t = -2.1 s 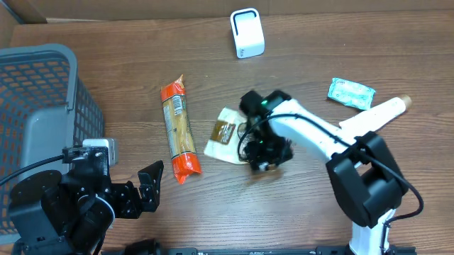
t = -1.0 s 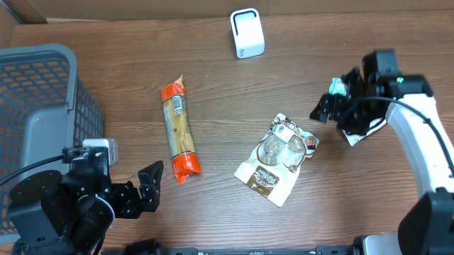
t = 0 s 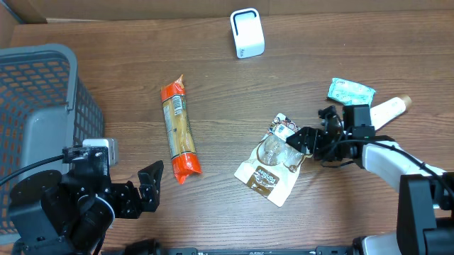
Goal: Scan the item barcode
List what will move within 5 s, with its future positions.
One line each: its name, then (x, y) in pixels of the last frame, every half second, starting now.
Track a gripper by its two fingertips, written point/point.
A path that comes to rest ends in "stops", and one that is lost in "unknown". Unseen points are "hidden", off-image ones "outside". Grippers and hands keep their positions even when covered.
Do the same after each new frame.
white and brown snack pouch: (277, 159) (263, 151) (253, 143) (248, 148) (241, 147) (234, 146) (248, 149) (268, 154) (260, 162) (245, 171) (245, 171)
robot's right gripper: (288, 145)/(306, 149) (289, 142)/(291, 143) (275, 125)/(275, 125) (274, 145)/(289, 151) (264, 156)/(281, 165) (248, 157)/(255, 161) (255, 159)/(255, 159) (282, 151)/(282, 151) (283, 153)/(283, 152) (258, 169)/(264, 166) (261, 164)/(285, 160)

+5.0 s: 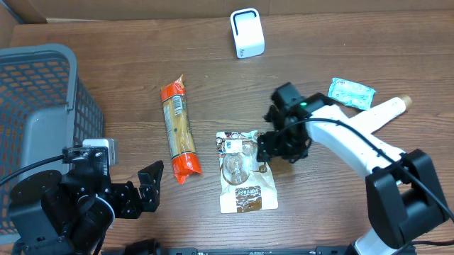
white and brown snack pouch: (245, 171) (245, 171) (233, 166) (221, 160) (223, 158) (227, 156) (234, 151) (245, 133) (254, 106) (265, 90) hidden
robot's right gripper: (261, 164)/(285, 160) (261, 184)/(280, 185) (237, 174)/(254, 178) (223, 161)/(238, 166) (222, 161)/(229, 163) (221, 164)/(221, 164) (237, 151)/(237, 151) (249, 139)/(249, 139) (251, 111)/(251, 111) (267, 95)/(267, 95) (288, 16)/(288, 16)

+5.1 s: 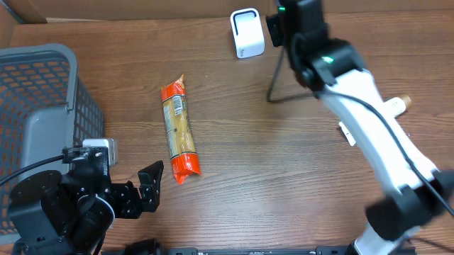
white and brown snack pouch: hidden (277, 13) (268, 18) (275, 19) (279, 26) (285, 33) (326, 38) (393, 61) (388, 85) (383, 109) (380, 129)
robot's right gripper: (291, 5)/(291, 5) (279, 8)/(279, 8) (272, 20)/(272, 20) (277, 19)/(277, 19) (280, 27)/(280, 27) (277, 35)/(277, 35) (312, 50)/(312, 50) (412, 64)/(412, 64) (407, 98)/(407, 98) (393, 121)/(403, 134) (403, 108)/(422, 131)

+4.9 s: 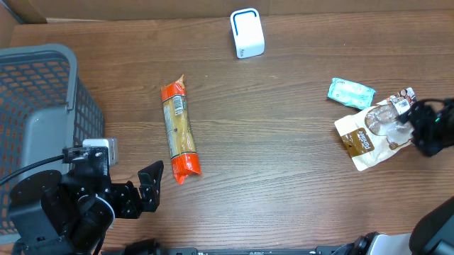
spaghetti pack with orange ends: (180, 130) (180, 130) (180, 130) (180, 130) (180, 130) (193, 127) (231, 119) (249, 118) (245, 124) (242, 126) (240, 127)
robot's right gripper: (396, 121)/(413, 141) (345, 84)/(369, 96) (229, 112)/(255, 104) (189, 137)/(211, 124) (176, 157)/(197, 142) (191, 154)/(193, 153) (249, 133)/(251, 132) (276, 138)/(279, 137) (245, 150)/(273, 133) (229, 140)/(255, 124) (238, 141)/(253, 128)

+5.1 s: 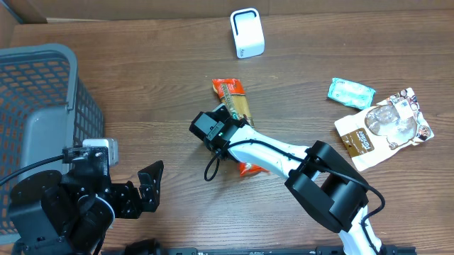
spaghetti pack with orange ends: (240, 127) (243, 124) (237, 120) (253, 135) (260, 132) (260, 132) (260, 132) (259, 135) (277, 133) (278, 135) (263, 142)
robot's right gripper: (242, 140)/(253, 130) (250, 134)/(253, 132) (239, 127)/(242, 127) (262, 139)/(275, 139) (254, 140)/(275, 131) (252, 139)/(271, 130) (261, 134)/(280, 126) (260, 137)/(264, 135) (272, 138)/(275, 137) (286, 130)/(288, 129) (261, 145)/(267, 142)

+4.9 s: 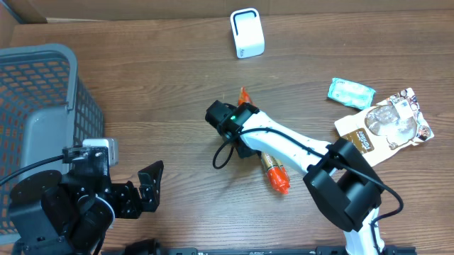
spaghetti pack with orange ends: (263, 142) (264, 141) (266, 137) (262, 127) (267, 137) (266, 141) (267, 141) (270, 140) (272, 140) (272, 139) (269, 137)
robot's right gripper: (264, 144)/(268, 141) (261, 146)/(266, 143) (262, 141)/(266, 140) (264, 128)/(266, 127) (271, 138)/(274, 136) (266, 158)/(287, 146) (261, 167)/(283, 155) (273, 165)/(284, 158) (271, 163)/(296, 151) (278, 159)/(291, 154) (271, 158)/(275, 157)

